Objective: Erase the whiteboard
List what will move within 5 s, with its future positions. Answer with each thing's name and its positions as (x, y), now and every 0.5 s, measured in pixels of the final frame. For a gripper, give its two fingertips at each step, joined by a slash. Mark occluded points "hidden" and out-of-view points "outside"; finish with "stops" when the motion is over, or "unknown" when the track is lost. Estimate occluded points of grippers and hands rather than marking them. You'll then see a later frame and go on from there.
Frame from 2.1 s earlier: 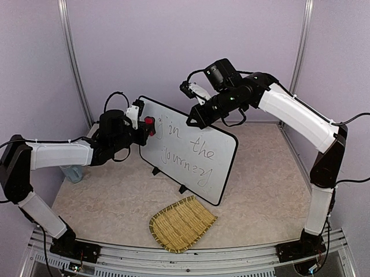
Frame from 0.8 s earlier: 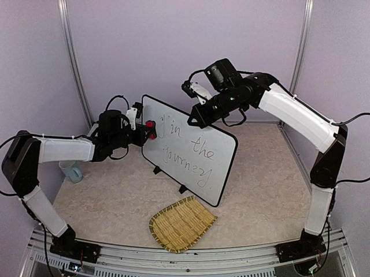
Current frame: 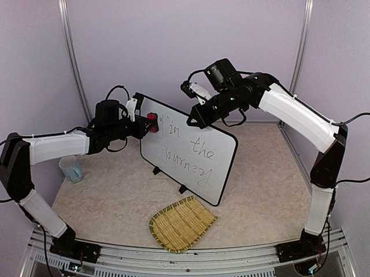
red and black eraser: (153, 122) (153, 127) (154, 131) (153, 139) (154, 143) (155, 133) (155, 125) (155, 127) (154, 135) (153, 144) (155, 148)
robot's left gripper: (151, 121)/(155, 122) (152, 118)/(156, 120) (152, 130)/(156, 131) (153, 141)/(156, 143) (153, 145)/(156, 146) (153, 130)/(157, 132) (153, 122)/(157, 124) (154, 123)/(158, 124) (152, 135)/(156, 136) (151, 142)/(155, 144) (152, 147)/(156, 149)

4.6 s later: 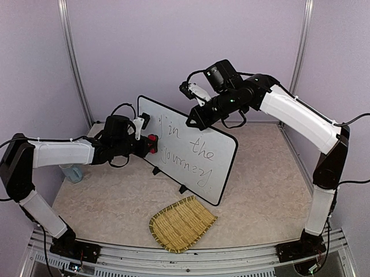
red and black eraser: (153, 144) (155, 149) (156, 131) (157, 119) (157, 131) (156, 143) (156, 137) (158, 120) (158, 122) (158, 130) (159, 137)
robot's left gripper: (151, 142)/(155, 144) (154, 148)/(158, 149) (155, 134)/(159, 135) (155, 114)/(159, 116) (155, 134)/(159, 136) (155, 144)/(159, 145) (155, 139)/(159, 140) (156, 118)/(160, 119) (156, 118)/(161, 119) (157, 130)/(161, 132) (157, 139)/(161, 141)

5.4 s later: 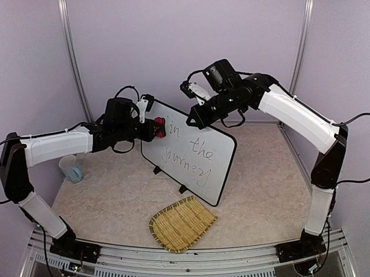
red and black eraser: (160, 128) (159, 117) (152, 112) (158, 114) (172, 123) (166, 120) (164, 119) (176, 124) (170, 120) (171, 119) (182, 125)
robot's left gripper: (158, 126)/(162, 127) (161, 117)/(166, 118) (149, 111)/(154, 112) (158, 113)/(162, 115) (172, 123)/(177, 125) (154, 114)/(158, 116) (166, 119)/(170, 121) (176, 123)/(181, 125) (162, 114)/(166, 116) (169, 118)/(174, 120) (182, 124)/(186, 126)

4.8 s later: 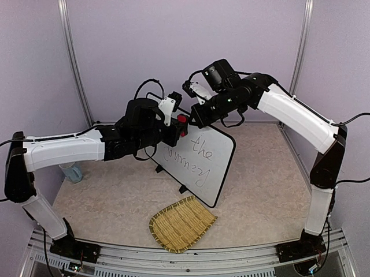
red and black eraser: (182, 125) (181, 125) (172, 120) (172, 120) (171, 126) (169, 131) (175, 134) (177, 133) (174, 131) (170, 128) (167, 124)
robot's left gripper: (181, 124)/(186, 126) (178, 122)/(183, 124) (169, 117)/(174, 119) (169, 119)/(174, 121) (168, 126)/(173, 128) (168, 131)/(172, 133) (174, 132)/(178, 135) (174, 131)/(178, 133) (152, 122)/(157, 123) (153, 120)/(158, 122) (168, 124)/(172, 126)

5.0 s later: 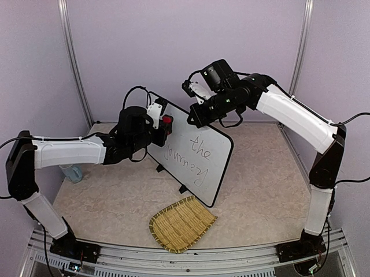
red and black eraser: (167, 125) (164, 116) (153, 108) (169, 116) (177, 122) (180, 126) (181, 137) (177, 142) (171, 136) (183, 138) (182, 137)
robot's left gripper: (166, 123)/(171, 125) (163, 116)/(168, 118) (151, 106)/(156, 107) (168, 113)/(173, 115) (179, 123)/(184, 126) (179, 125)/(184, 127) (179, 131)/(184, 133) (176, 141)/(180, 143) (168, 133)/(172, 136) (180, 135)/(184, 138) (181, 135)/(186, 138)

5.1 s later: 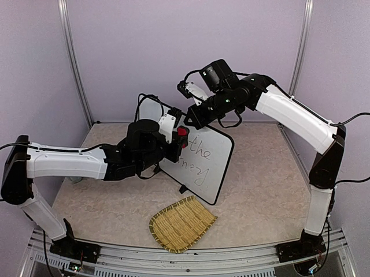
red and black eraser: (182, 137) (175, 134) (177, 136) (178, 138) (183, 143) (190, 146) (184, 143) (186, 144) (190, 144) (189, 138) (194, 139)
robot's left gripper: (180, 134)/(185, 137) (174, 132)/(179, 134) (176, 134)/(181, 136) (176, 136)/(181, 138) (182, 141)/(187, 144) (190, 144)/(195, 147) (182, 141)/(187, 144) (182, 142)/(187, 144) (188, 143)/(193, 145) (187, 134)/(192, 136) (193, 137)/(198, 140)

